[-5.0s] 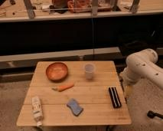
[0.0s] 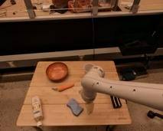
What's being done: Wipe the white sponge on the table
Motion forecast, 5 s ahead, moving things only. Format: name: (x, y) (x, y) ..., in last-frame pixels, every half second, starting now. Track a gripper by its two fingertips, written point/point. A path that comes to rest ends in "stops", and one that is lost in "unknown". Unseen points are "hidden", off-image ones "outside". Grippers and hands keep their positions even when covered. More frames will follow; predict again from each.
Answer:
robot's right gripper: (88, 111)/(79, 93) (86, 114)/(77, 95) (85, 116)/(76, 98) (83, 117)/(74, 99) (83, 117)/(74, 100) (82, 117)/(73, 100) (81, 115)/(73, 99) (80, 115)/(72, 99) (79, 114)/(70, 99) (76, 114)/(66, 99) (73, 109)/(69, 100)

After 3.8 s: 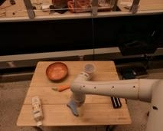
robot's right gripper: (79, 115)/(70, 99) (77, 114)/(67, 99) (75, 112)/(67, 100) (71, 106)/(69, 102) (77, 102)/(76, 101) (80, 103)/(79, 101) (82, 100)/(81, 99) (81, 101)/(80, 98) (82, 102)/(81, 99) (82, 103)/(80, 96) (82, 103)/(80, 96)

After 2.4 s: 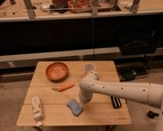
robot's right gripper: (81, 104)/(80, 102) (82, 100)/(81, 99) (80, 101)/(80, 98) (82, 101)/(81, 99) (82, 103)/(80, 96) (82, 104)/(80, 96) (82, 102)/(80, 98) (82, 103)/(80, 98) (82, 105)/(79, 97) (78, 111)/(74, 94) (72, 116)/(69, 97)

